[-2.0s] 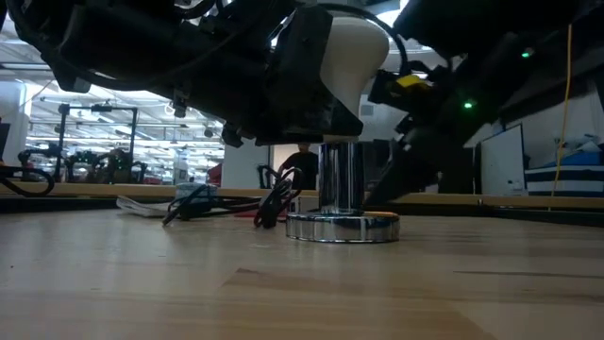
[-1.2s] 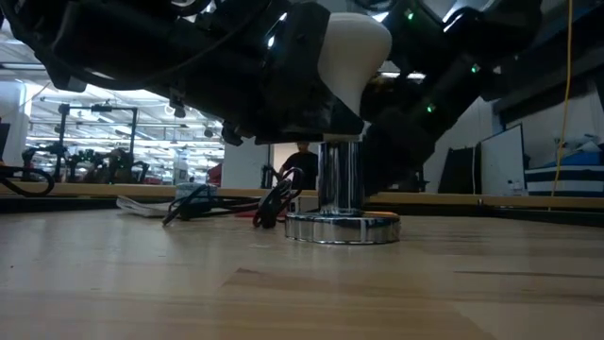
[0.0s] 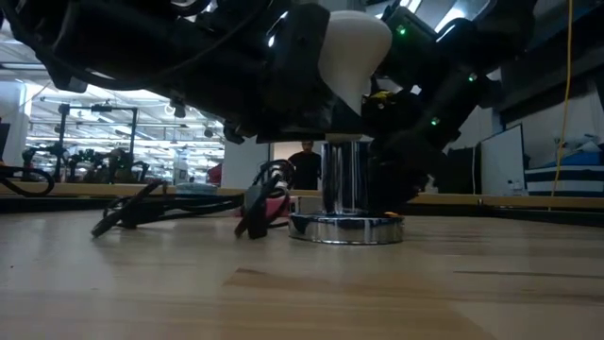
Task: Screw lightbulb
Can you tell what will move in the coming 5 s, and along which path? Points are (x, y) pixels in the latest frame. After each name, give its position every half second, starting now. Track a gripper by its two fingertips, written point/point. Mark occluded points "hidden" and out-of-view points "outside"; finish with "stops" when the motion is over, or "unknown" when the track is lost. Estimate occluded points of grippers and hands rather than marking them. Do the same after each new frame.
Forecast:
white light bulb: (344, 75) (338, 74) (345, 61) (338, 64) (320, 74) (305, 84) (325, 96) (329, 94) (327, 93) (308, 45) (281, 47)
chrome lamp base with black cord: (345, 198) (359, 195) (348, 183) (359, 192) (340, 192) (321, 184) (314, 183) (310, 193) (310, 197) stops
robot's left gripper: (342, 127)/(358, 121) (341, 124)/(357, 119) (341, 124)/(358, 118) (339, 127)/(356, 121) (325, 123)/(343, 119) (306, 118)/(324, 113) (318, 125)/(335, 118) (318, 124)/(336, 120) (314, 130)/(332, 127) (317, 71)/(334, 64) (271, 60)/(290, 55)
robot's right gripper: (367, 235)/(366, 234) (407, 225)/(406, 224) (404, 210)/(404, 210) (415, 204)/(415, 204) (362, 159)/(362, 159) (348, 136)/(349, 137) (332, 124)/(333, 125) (328, 121)/(331, 127) (377, 129)/(377, 128) (384, 136)/(383, 134) (390, 142)/(388, 139)

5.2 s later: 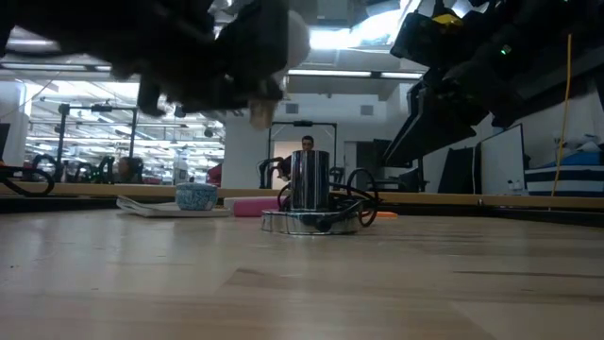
white light bulb: (270, 60) (265, 161) (261, 192) (264, 191) stops
robot's left gripper: (262, 92)/(280, 85) (253, 180)/(271, 173) (256, 206)/(277, 202) (259, 182)/(289, 172) (244, 13)/outside outside outside (206, 45)/(198, 29) (205, 78)/(202, 64) (198, 115)/(193, 106) (175, 160)/(166, 161)
robot's right gripper: (389, 142)/(387, 139) (390, 142)/(388, 139) (390, 142)/(388, 139) (389, 142)/(387, 139) (419, 70)/(414, 71) outside outside outside (492, 52)/(480, 55) (489, 94)/(479, 92) (498, 127)/(486, 121)

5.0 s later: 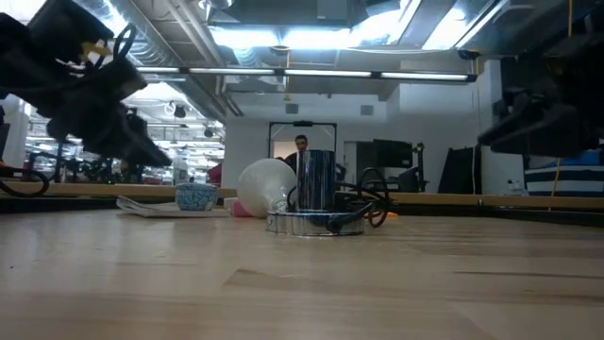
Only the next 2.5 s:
robot's left gripper: (175, 160)/(166, 161) (166, 145)/(156, 143) (166, 95)/(157, 83) stops
robot's right gripper: (498, 127)/(486, 121) (499, 90)/(488, 88) (505, 38)/(495, 42) (505, 41)/(495, 45) (495, 50)/(488, 53) (495, 50)/(488, 53)

